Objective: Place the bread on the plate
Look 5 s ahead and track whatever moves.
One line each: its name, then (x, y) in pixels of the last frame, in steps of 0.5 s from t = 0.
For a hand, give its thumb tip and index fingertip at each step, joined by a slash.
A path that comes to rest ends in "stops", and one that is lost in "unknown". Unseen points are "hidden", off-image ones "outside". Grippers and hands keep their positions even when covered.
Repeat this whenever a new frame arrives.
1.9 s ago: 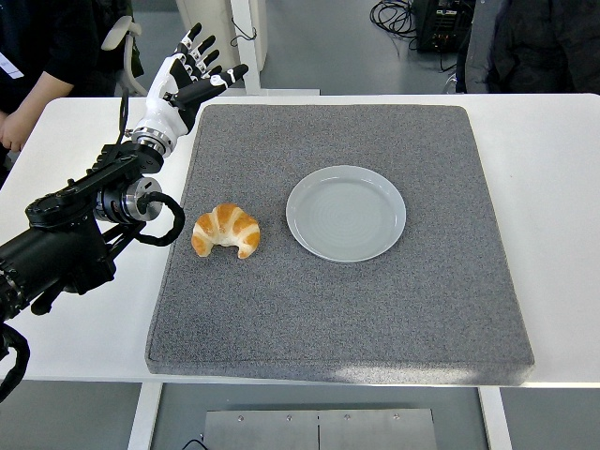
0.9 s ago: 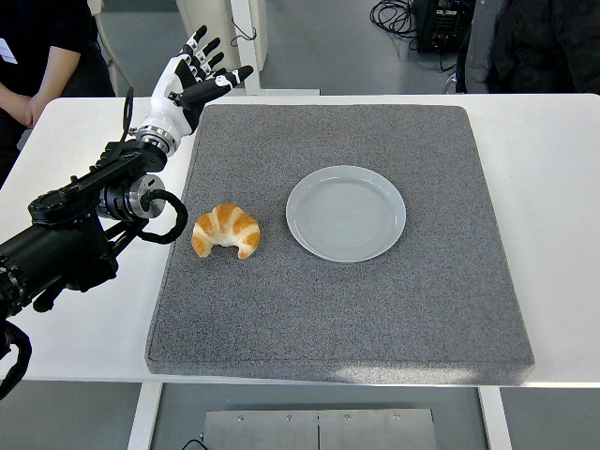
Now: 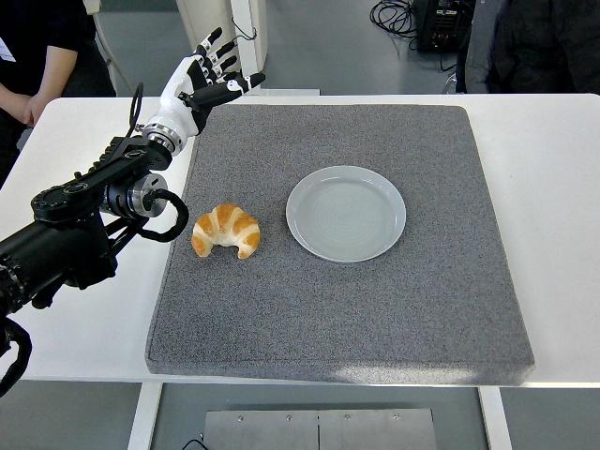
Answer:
white and black robot hand: (264, 77)/(221, 29) (270, 66)/(228, 14) (244, 97)/(219, 22) (221, 153)/(222, 65) (209, 209)/(230, 121) (209, 243)/(237, 158) (225, 247)/(248, 165) (242, 253)/(266, 174) (240, 251)/(258, 176) (242, 251)/(262, 189) (243, 237)/(263, 204)

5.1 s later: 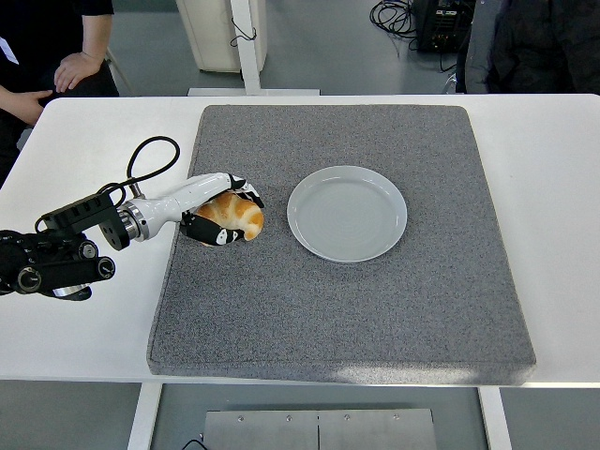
croissant bread: (229, 217) (205, 173) (191, 110) (223, 66) (327, 105) (344, 153) (342, 179) (338, 200) (336, 207) stops
white and black robot hand: (243, 234)/(262, 206) (220, 192)/(240, 163) (207, 130)/(229, 100) (239, 87)/(264, 57) (336, 125)/(363, 97) (352, 169)/(376, 145) (350, 195)/(375, 172) (345, 216)/(370, 195) (343, 223)/(368, 202) (343, 225)/(369, 201) (344, 225)/(378, 184)

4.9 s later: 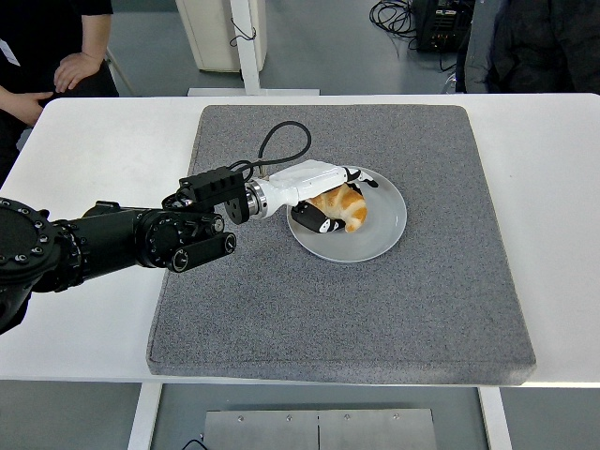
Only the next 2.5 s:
white and black robot hand: (344, 224)/(377, 185) (347, 226)/(382, 178) (383, 202)/(408, 131) (377, 143)/(380, 61) (316, 78)/(287, 10) (266, 64)/(225, 15)

